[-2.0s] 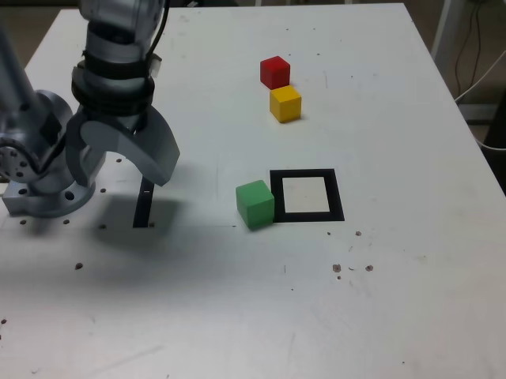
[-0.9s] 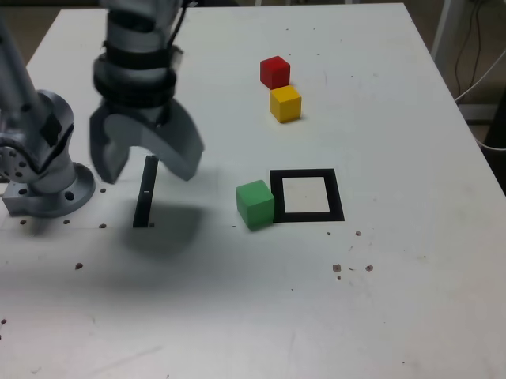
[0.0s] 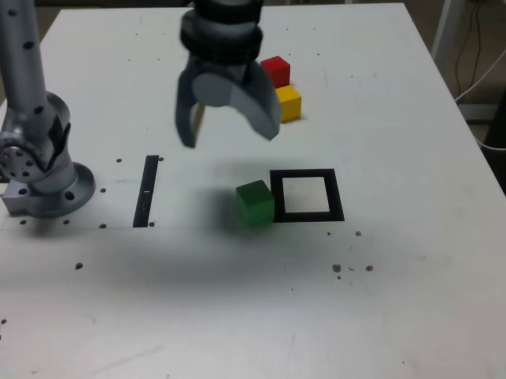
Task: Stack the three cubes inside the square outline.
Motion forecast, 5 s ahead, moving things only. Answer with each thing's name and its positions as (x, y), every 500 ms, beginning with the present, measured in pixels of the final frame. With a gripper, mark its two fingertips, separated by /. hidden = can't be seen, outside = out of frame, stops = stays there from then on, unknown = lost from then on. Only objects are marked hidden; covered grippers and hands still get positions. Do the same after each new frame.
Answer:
red cube: (275, 73) (275, 73) (275, 73) (275, 73) (275, 73) (275, 73) (275, 73) (275, 73) (274, 73) (270, 73) (265, 74)
gripper: (269, 155)/(198, 138) (301, 114)/(237, 102) (306, 84)/(248, 78) (301, 68)/(246, 64) (303, 62)/(250, 60) (305, 66)/(255, 64) (299, 78)/(251, 76) (296, 87)/(251, 84) (290, 88)/(256, 86) (274, 84)/(257, 83) (273, 83)/(256, 82)

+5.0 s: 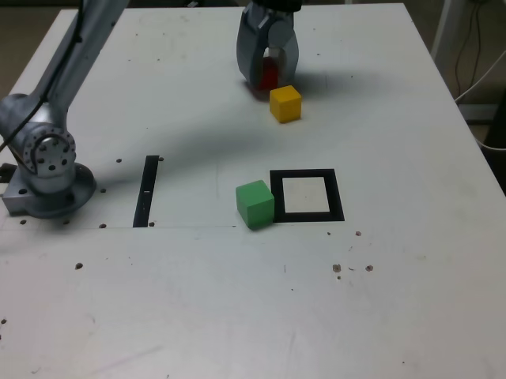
red cube: (265, 74) (264, 58) (276, 69) (287, 81) (294, 112) (302, 143) (308, 170) (308, 181) (307, 186) stops
gripper: (273, 83)/(256, 82) (274, 68)/(255, 67) (287, 64)/(266, 63) (297, 96)/(273, 93) (300, 137)/(274, 133) (312, 167)/(287, 163) (319, 186)/(294, 182) (319, 197)/(294, 193) (352, 207)/(287, 195) (349, 208)/(283, 195) (347, 170)/(278, 162)

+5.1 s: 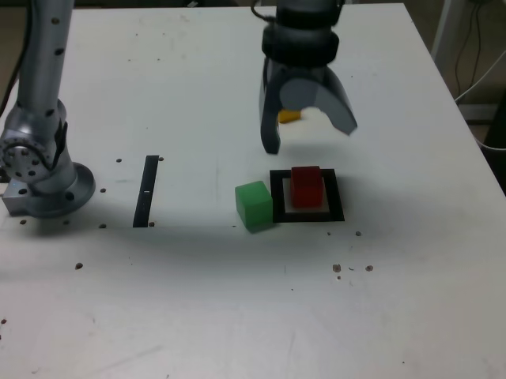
yellow cube: (285, 104) (285, 104) (285, 104) (286, 104) (287, 104) (286, 105) (282, 101) (285, 96) (291, 116) (299, 145) (306, 163)
gripper: (343, 151)/(275, 145) (326, 99)/(266, 98) (320, 88)/(264, 86) (316, 110)/(265, 104) (292, 117)/(268, 114) (289, 116)/(269, 114) (287, 116)/(267, 114) (290, 104)/(266, 101) (303, 135)/(276, 130) (308, 163)/(279, 157) (318, 180)/(290, 173)

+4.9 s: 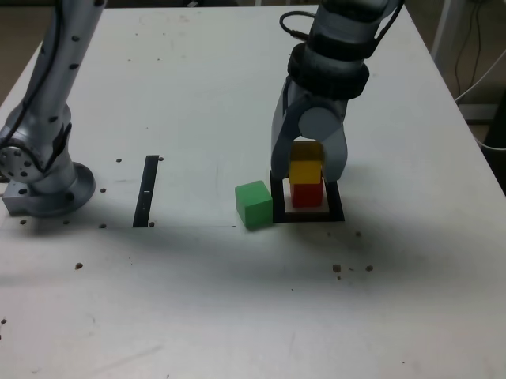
gripper: (315, 179)/(288, 173) (326, 182)/(290, 174) (356, 189)/(289, 173) (338, 168)/(268, 155) (300, 173)/(229, 160) (284, 190)/(211, 175) (281, 189)/(208, 174) (263, 183)/(192, 177) (267, 189)/(197, 182) (273, 201)/(206, 194) (272, 209)/(208, 201)

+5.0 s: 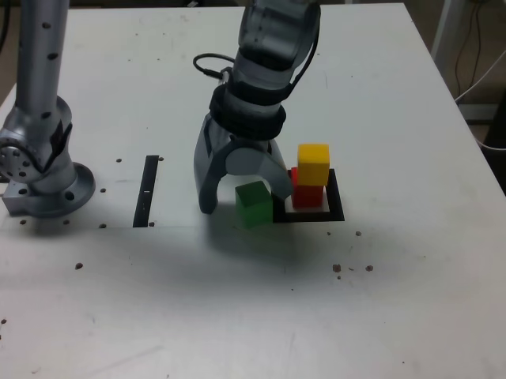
green cube: (254, 205) (252, 205) (246, 205) (238, 194) (231, 178) (225, 161) (249, 129) (287, 114) (305, 121) (308, 131) (311, 140)
gripper: (271, 210)/(208, 202) (265, 213)/(210, 205) (255, 215)/(216, 210) (244, 212)/(222, 209) (241, 202)/(218, 200) (231, 169)/(207, 167) (258, 140)/(233, 137) (295, 127)/(270, 122) (314, 134)/(290, 128) (317, 146)/(293, 140) (356, 158)/(289, 140)

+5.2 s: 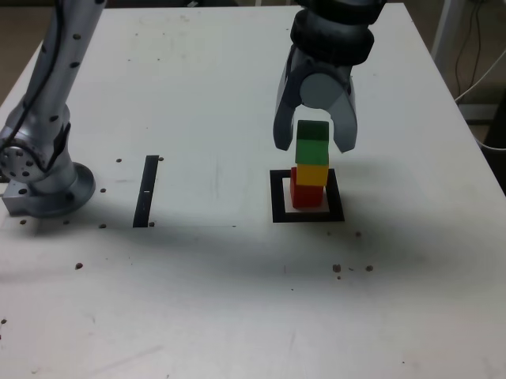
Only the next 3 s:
gripper: (356, 159)/(288, 141) (365, 129)/(290, 115) (363, 119)/(286, 107) (277, 119)/(200, 106) (203, 156)/(128, 141) (179, 185)/(107, 171) (186, 202)/(117, 190)

